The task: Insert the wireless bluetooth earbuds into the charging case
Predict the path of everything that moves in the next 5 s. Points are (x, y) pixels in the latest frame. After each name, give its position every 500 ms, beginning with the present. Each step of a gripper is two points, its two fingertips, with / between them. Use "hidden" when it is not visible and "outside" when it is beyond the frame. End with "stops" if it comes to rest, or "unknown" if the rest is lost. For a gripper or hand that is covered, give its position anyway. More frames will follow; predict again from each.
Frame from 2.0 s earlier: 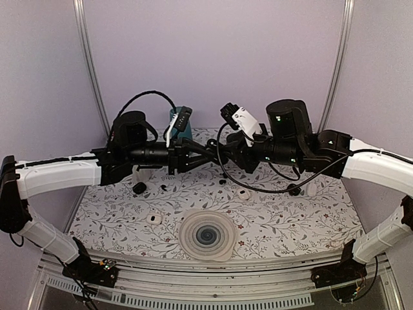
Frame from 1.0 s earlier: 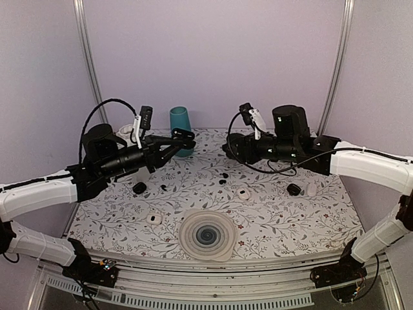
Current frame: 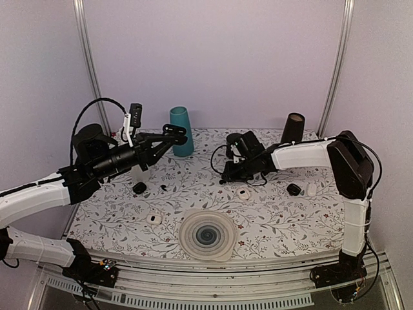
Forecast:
black charging case: (175, 134) (175, 136) (175, 137) (176, 137) (176, 137) (176, 137) (176, 137) (174, 136) (173, 136) (175, 138) (187, 149)
black earbud: (225, 175) (225, 175) (225, 175) (225, 175) (225, 175) (223, 174) (222, 173) (221, 173) (220, 171) (224, 170) (228, 155)
robot's left gripper: (171, 137)/(173, 139) (171, 139)/(173, 141) (171, 140)/(173, 142) (171, 140)/(173, 142) (171, 140)/(173, 142) (171, 140)/(173, 142) (171, 140)/(173, 142) (170, 140)/(172, 142) (169, 139)/(171, 141) (169, 140)/(172, 142) (181, 151)/(183, 154)
robot's right gripper: (224, 176)/(230, 177) (226, 177)/(231, 177) (224, 171)/(230, 171) (229, 172)/(233, 172) (228, 172)/(231, 172) (224, 172)/(228, 172) (222, 171)/(225, 171) (220, 171)/(223, 171) (218, 170)/(219, 170) (224, 170)/(225, 170) (233, 154)/(234, 154)

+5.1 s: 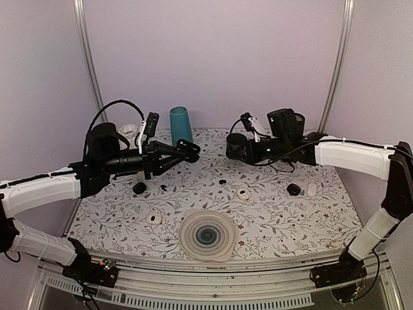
black charging case: (188, 150) (195, 158) (200, 162) (204, 165) (206, 168) (206, 167) (205, 165) (205, 163) (204, 163) stops
black earbud: (228, 152) (229, 145) (203, 151) (202, 161) hidden hidden hidden hidden hidden hidden hidden
robot's left gripper: (183, 153)/(184, 156) (189, 159)/(188, 163) (193, 165)/(191, 169) (197, 167)/(195, 172) (200, 169)/(197, 174) (200, 168)/(198, 172) (198, 166)/(197, 171) (198, 164)/(196, 168) stops
robot's right gripper: (235, 152)/(236, 152) (233, 144)/(233, 144) (209, 149)/(210, 149) (203, 161)/(203, 160) (201, 161)/(201, 160) (198, 163)/(199, 162) (196, 161)/(198, 156) (196, 153)/(199, 147) (198, 156)/(198, 155) (197, 159)/(197, 158) (196, 159)/(196, 158)

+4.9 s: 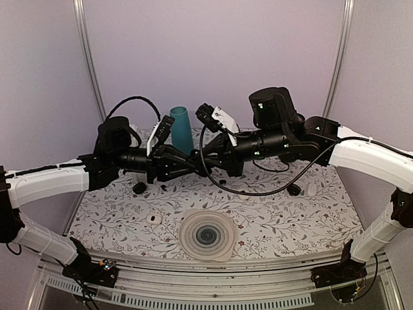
black charging case: (201, 163) (201, 161) (192, 150) (183, 144) (180, 142) (179, 142) stops
black earbud: hidden (197, 161) (189, 151) (179, 146) (177, 144) (175, 144) stops
robot's left gripper: (196, 164)/(195, 168) (194, 162)/(193, 166) (186, 153)/(187, 156) (177, 147)/(179, 151) (174, 145)/(176, 149) stops
robot's right gripper: (196, 159)/(196, 158) (204, 146)/(206, 143) (227, 146)/(233, 141) (226, 173)/(233, 171) (222, 174)/(228, 172) (222, 172)/(229, 171) (225, 178)/(232, 176) (226, 181)/(234, 180) (224, 182)/(232, 180) (221, 182)/(227, 180) (223, 177)/(229, 176)

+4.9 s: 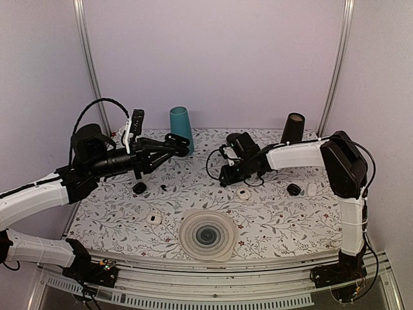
black charging case: (177, 145) (177, 145) (177, 145) (177, 145) (177, 145) (177, 145) (177, 145) (177, 145) (179, 146) (184, 150) (190, 155)
black earbud: (174, 147) (174, 147) (174, 147) (174, 147) (174, 147) (174, 147) (174, 147) (174, 147) (176, 148) (181, 151) (186, 155)
black earbud: (223, 185) (222, 185) (222, 185) (222, 185) (221, 186) (221, 186) (221, 186) (220, 186) (220, 182) (226, 166) (227, 152)
robot's left gripper: (172, 147)/(174, 151) (172, 147)/(173, 151) (172, 147)/(173, 151) (172, 148)/(174, 151) (172, 147)/(174, 151) (172, 148)/(174, 151) (172, 148)/(174, 151) (172, 148)/(174, 151) (172, 148)/(174, 151) (178, 154)/(178, 158) (184, 157)/(183, 161)
robot's right gripper: (222, 179)/(228, 177) (223, 181)/(229, 179) (222, 181)/(227, 179) (220, 182)/(224, 181) (218, 184)/(222, 183) (220, 186)/(222, 185) (219, 186)/(222, 185) (219, 185)/(222, 184) (220, 184)/(220, 184) (228, 166)/(228, 165) (233, 150)/(233, 149)

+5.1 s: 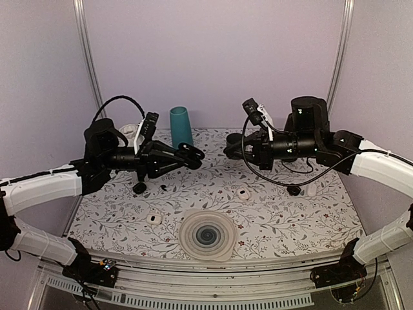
black earbud: (225, 152) (206, 155) (201, 162) (200, 161) (200, 161) (199, 161) (200, 160) (198, 158) hidden hidden hidden
robot's right gripper: (229, 151)/(230, 150) (209, 155)/(209, 154) (203, 161)/(204, 160) (201, 161)/(201, 160) (200, 163)/(202, 159) (201, 161)/(202, 158) (207, 152)/(210, 142) (210, 155)/(211, 141) (206, 165)/(201, 154) (204, 164)/(201, 153) (199, 151)/(203, 140)

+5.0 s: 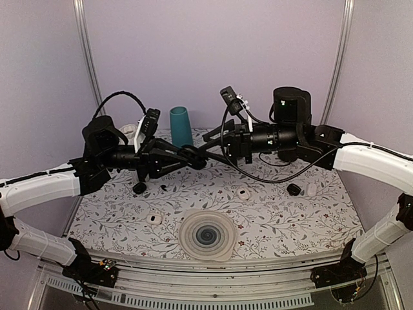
robot's right gripper: (199, 151)/(203, 139) (193, 158)/(201, 143) (193, 156)/(204, 142) (200, 144)/(211, 132) (208, 136)/(216, 126) (199, 147)/(202, 141) (195, 151)/(197, 147) (194, 150)/(195, 149) stops

